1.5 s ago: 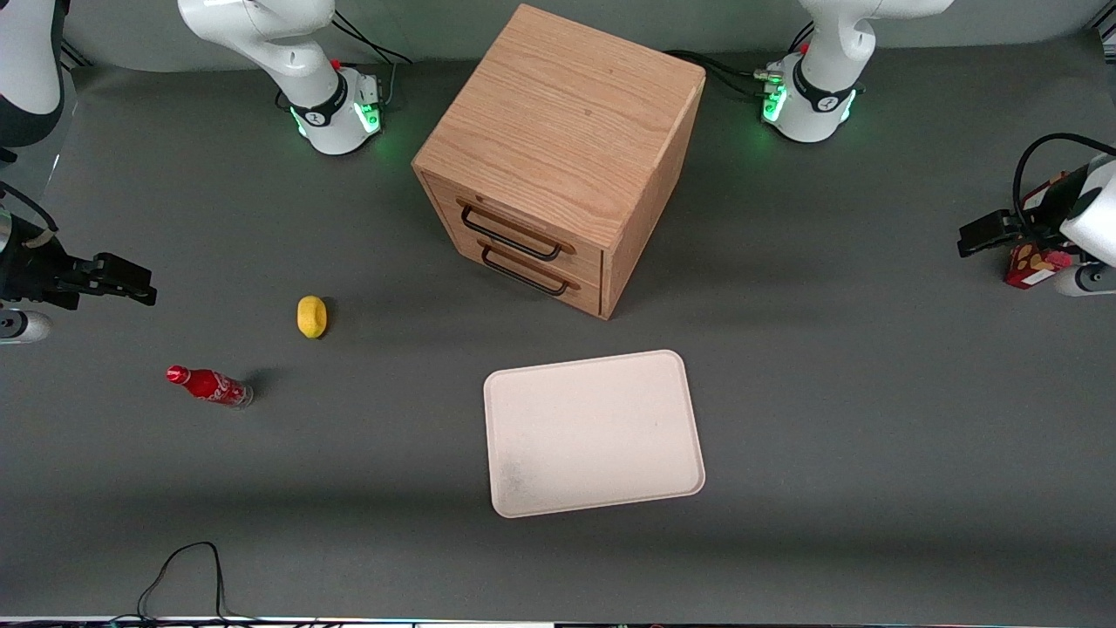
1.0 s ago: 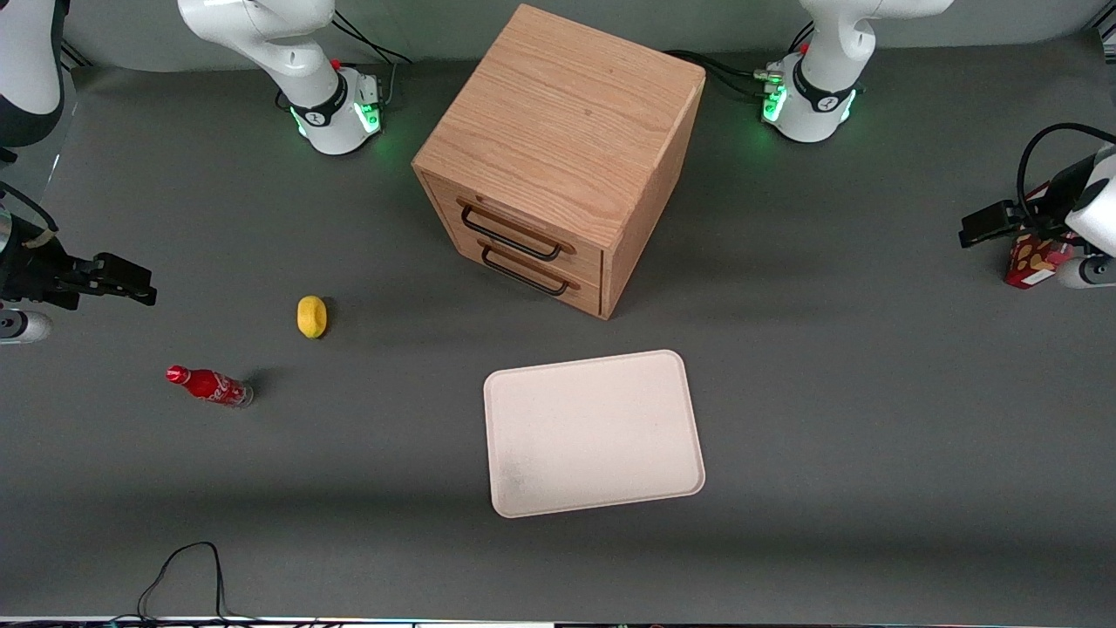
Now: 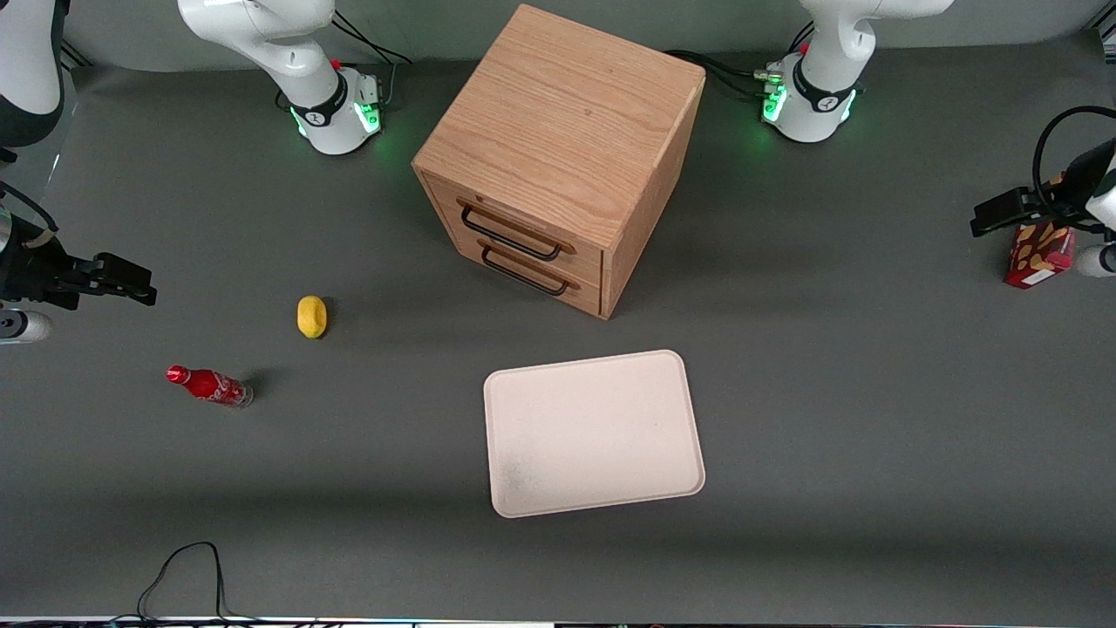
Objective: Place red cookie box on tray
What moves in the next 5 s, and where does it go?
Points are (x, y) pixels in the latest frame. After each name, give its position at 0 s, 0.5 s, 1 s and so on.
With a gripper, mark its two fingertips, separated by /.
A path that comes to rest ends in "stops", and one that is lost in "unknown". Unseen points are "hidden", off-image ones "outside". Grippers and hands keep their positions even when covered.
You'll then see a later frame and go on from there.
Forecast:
red cookie box: (1044, 230) (1044, 230) (1044, 230) (1044, 230) (1044, 230) (1044, 230) (1044, 230) (1044, 230) (1045, 230) (1056, 228) (1101, 212)
gripper: (976, 230)/(1049, 223) (1060, 207)/outside outside outside outside (1056, 212)/(1106, 226) (1033, 221)/(1079, 237) (1034, 222)/(1078, 237) (1046, 230)/(1055, 233) (1053, 231)/(1055, 232) outside

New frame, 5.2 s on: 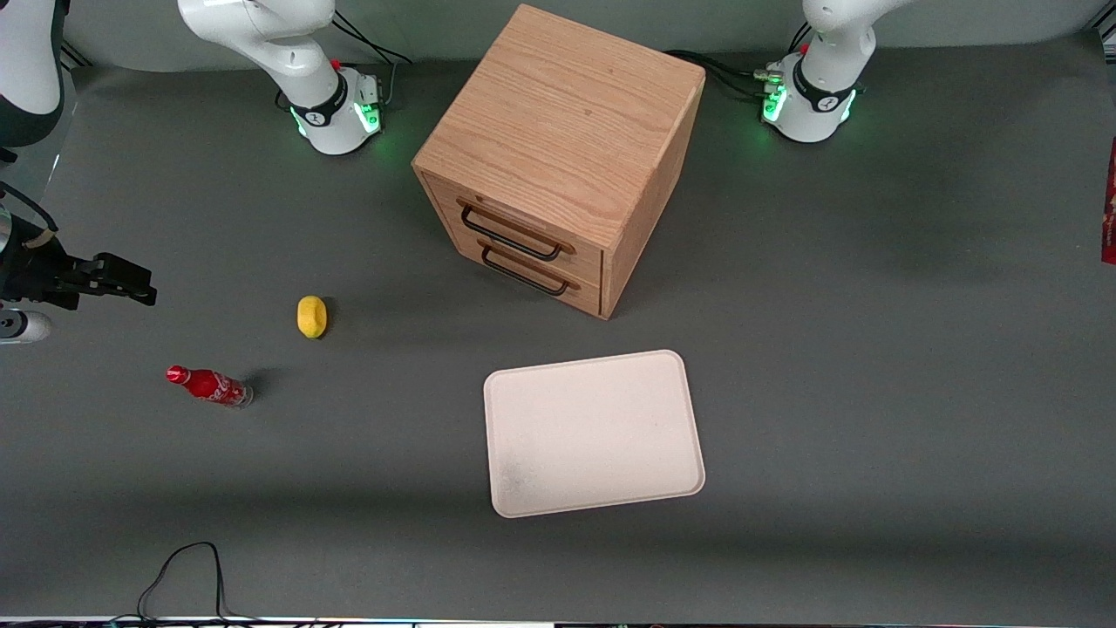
red cookie box: (1114, 197) (1113, 198) (975, 249) (798, 345) (722, 388) (701, 402) (680, 417) stops
gripper: outside outside (974, 250)/(976, 250) (773, 359)/(775, 358) (697, 396)/(700, 395) (682, 412)/(684, 411) (681, 420)/(682, 419) (675, 422)/(689, 420) (660, 427)/(708, 418) (660, 427)/(708, 419) (702, 431)/(752, 419)

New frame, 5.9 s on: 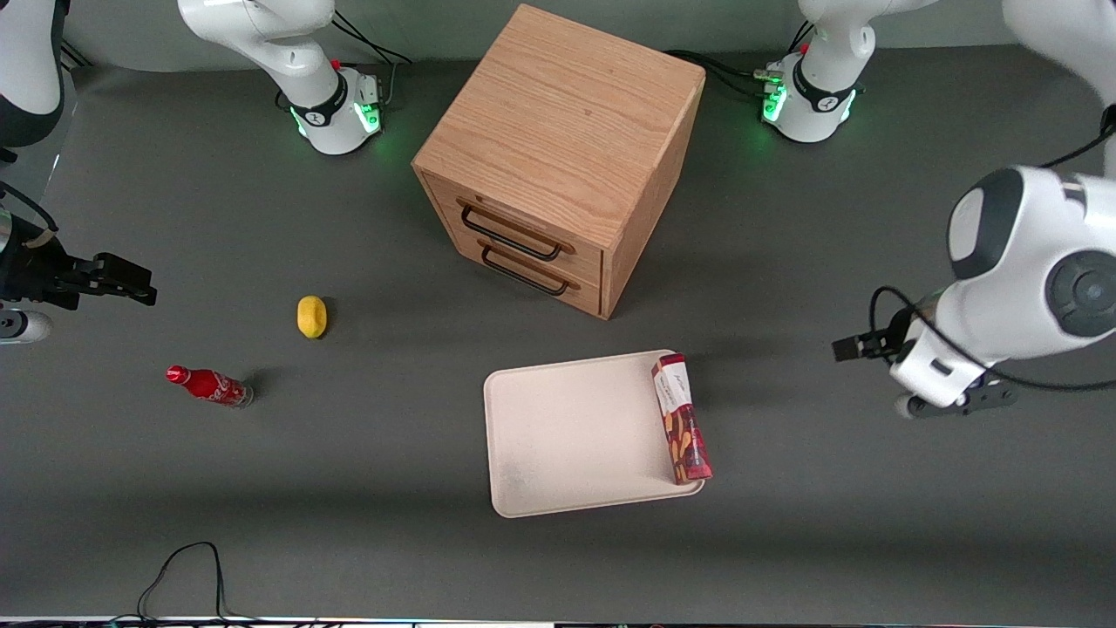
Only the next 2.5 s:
gripper: (842, 352)/(900, 343) (910, 299)/(973, 292) (932, 268)/(1001, 260) (930, 265)/(1000, 257) (970, 259)/(1046, 248) (954, 245)/(1039, 240)

